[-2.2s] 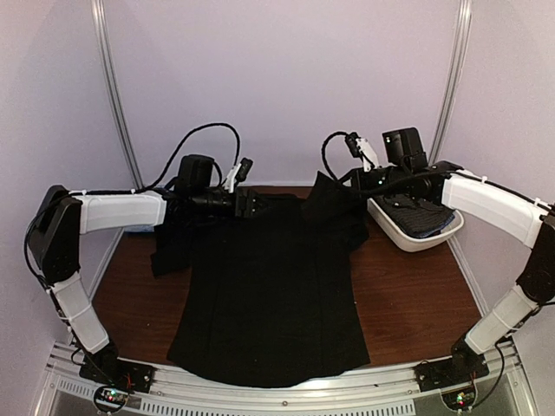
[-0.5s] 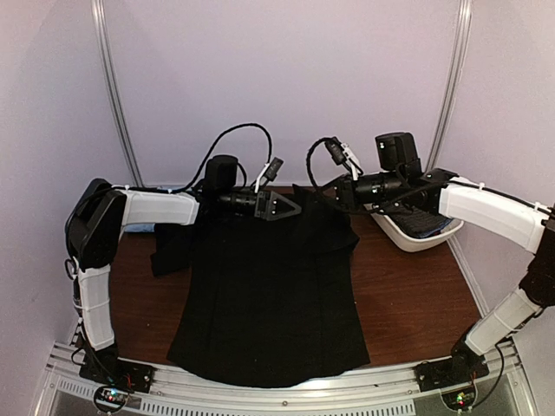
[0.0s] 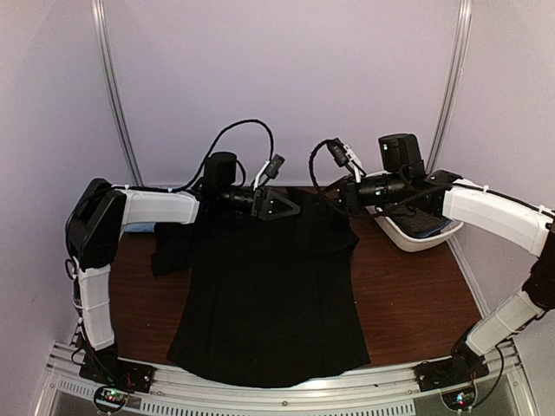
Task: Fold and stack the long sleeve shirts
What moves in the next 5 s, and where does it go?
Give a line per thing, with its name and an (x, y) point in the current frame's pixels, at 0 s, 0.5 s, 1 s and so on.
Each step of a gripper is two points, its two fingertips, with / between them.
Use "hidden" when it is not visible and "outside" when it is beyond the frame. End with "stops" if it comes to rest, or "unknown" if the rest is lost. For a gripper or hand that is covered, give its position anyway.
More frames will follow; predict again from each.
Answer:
robot's left gripper: (300, 209)/(299, 211) (301, 218)/(300, 220) (304, 220)/(303, 221) (304, 224)/(304, 224) (300, 212)/(300, 212) (267, 188)/(267, 188) (237, 173)/(237, 173) (214, 173)/(214, 173) (216, 176)/(216, 176) (222, 177)/(223, 177) (231, 175)/(231, 175)
robot's right gripper: (314, 198)/(314, 198) (315, 200)/(315, 200) (319, 197)/(319, 197) (324, 202)/(324, 202) (328, 204)/(334, 201) (348, 219)/(362, 218) (350, 265)/(366, 265) (351, 309)/(367, 308) (347, 313)/(361, 314) (353, 298)/(353, 298) (361, 292)/(369, 293)

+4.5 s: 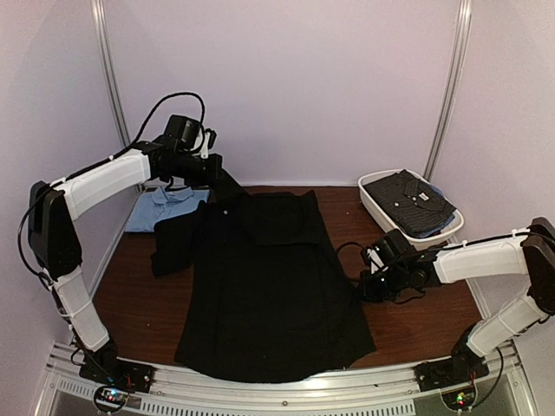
black long sleeve shirt: (261, 281) (264, 280) (265, 280) (265, 280) (265, 280) (263, 278) (256, 275) (250, 274) stops
robot's left gripper: (223, 177)/(224, 177) (231, 175)/(231, 175) (233, 174)/(233, 174) (235, 171)/(236, 171) (236, 170)/(236, 170) (234, 157)/(234, 157) (212, 148)/(213, 148) (191, 143)/(191, 143) (190, 142)/(190, 142) (191, 136)/(191, 136) (200, 152)/(200, 152)
robot's right gripper: (354, 296)/(354, 296) (362, 293)/(370, 294) (372, 323)/(381, 323) (376, 339)/(383, 339) (380, 341)/(381, 341) (375, 320)/(375, 320) (338, 329)/(338, 329) (319, 335)/(319, 335) (307, 342)/(307, 342) (301, 352)/(301, 352) (294, 347)/(303, 343)

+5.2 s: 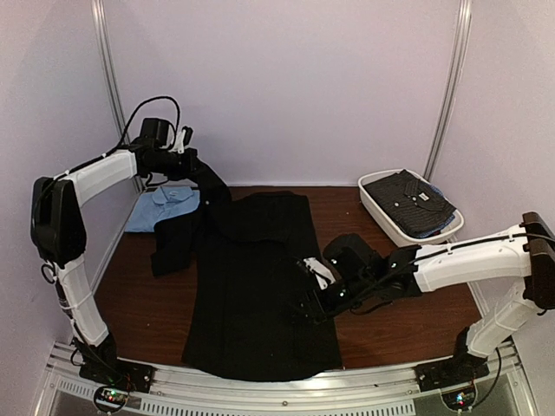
robot's left gripper: (206, 169)/(206, 169) (235, 191)/(236, 191) (254, 214)/(254, 214) (273, 224)/(273, 224) (296, 263)/(297, 265) (282, 252)/(294, 259) (240, 254)/(253, 252) (245, 259)/(255, 255) (247, 258)/(255, 255) (253, 249)/(254, 249) (251, 250)/(254, 249)
robot's right gripper: (289, 317)/(304, 312) (313, 225)/(339, 230) (338, 196)/(364, 206) (350, 189)/(374, 198) (348, 202)/(373, 209) (343, 233)/(366, 238) (330, 291)/(346, 288) (325, 315)/(335, 311) (327, 305)/(328, 305) (328, 305)/(328, 305) (342, 316)/(343, 316)

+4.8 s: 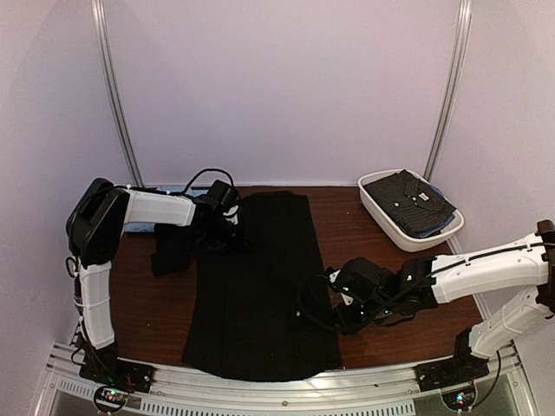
robot's left gripper: (252, 249)/(253, 249) (247, 258)/(256, 254) (246, 258)/(258, 254) (247, 258)/(258, 254) (247, 257)/(258, 253) (248, 256)/(258, 253) (254, 255)/(264, 252) (271, 261)/(282, 258) (270, 266)/(280, 264) stops
robot's right gripper: (337, 319)/(337, 319) (331, 310)/(345, 303) (302, 311)/(320, 304) (301, 322)/(312, 319) (298, 322)/(298, 322) (299, 327)/(307, 325) (312, 314)/(322, 313) (311, 328)/(324, 328) (308, 332)/(317, 331) (315, 330)/(315, 330) (324, 332)/(324, 332)

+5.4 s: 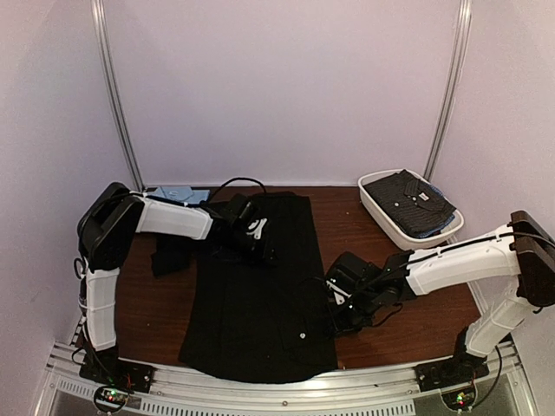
black long sleeve shirt: (251, 287) (251, 287) (251, 287) (251, 287) (251, 287) (251, 287) (253, 284) (255, 281) (261, 276) (267, 272) (268, 274)
robot's left gripper: (271, 265)/(281, 263) (267, 243)/(277, 241) (268, 242)/(278, 241) (266, 233)/(276, 231) (228, 212)/(239, 209) (203, 253)/(214, 250) (213, 258)/(224, 256) (236, 281)/(247, 280) (258, 290)/(270, 290) (274, 292)/(284, 293) (278, 299)/(288, 302)
robot's right gripper: (324, 334)/(329, 334) (310, 294)/(318, 294) (284, 307)/(289, 306) (279, 307)/(290, 305) (276, 228)/(284, 230) (270, 217)/(272, 218) (276, 213)/(279, 215) (288, 210)/(291, 212) (298, 207)/(301, 209) (300, 204)/(306, 207) (298, 193)/(311, 199)

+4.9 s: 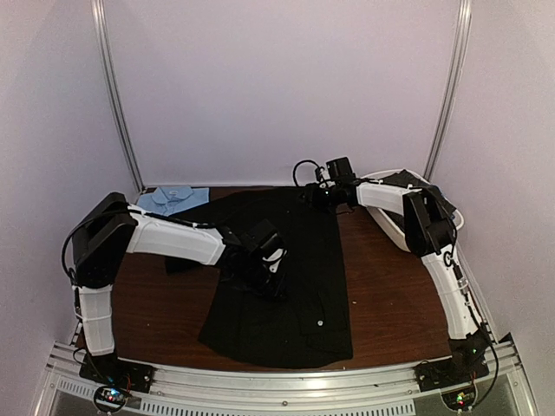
black long sleeve shirt: (268, 273) (270, 279) (270, 279) (270, 279) (270, 279) (270, 279) (270, 279) (273, 280) (279, 282) stops
robot's left gripper: (277, 298)/(287, 300) (273, 301)/(285, 305) (209, 252)/(227, 252) (166, 245)/(186, 241) (169, 253)/(192, 249) (179, 254)/(187, 252) (177, 246)/(181, 246) (185, 235)/(187, 235) (229, 221)/(231, 222) (235, 225)/(237, 225) (236, 225)/(238, 225)
robot's right gripper: (299, 199)/(311, 204) (300, 185)/(314, 191) (304, 198)/(320, 201) (309, 215)/(326, 217) (306, 223)/(324, 224) (302, 226)/(320, 227) (296, 226)/(315, 227) (289, 229)/(308, 228) (260, 230)/(277, 227) (238, 233)/(251, 232) (238, 230)/(239, 230)

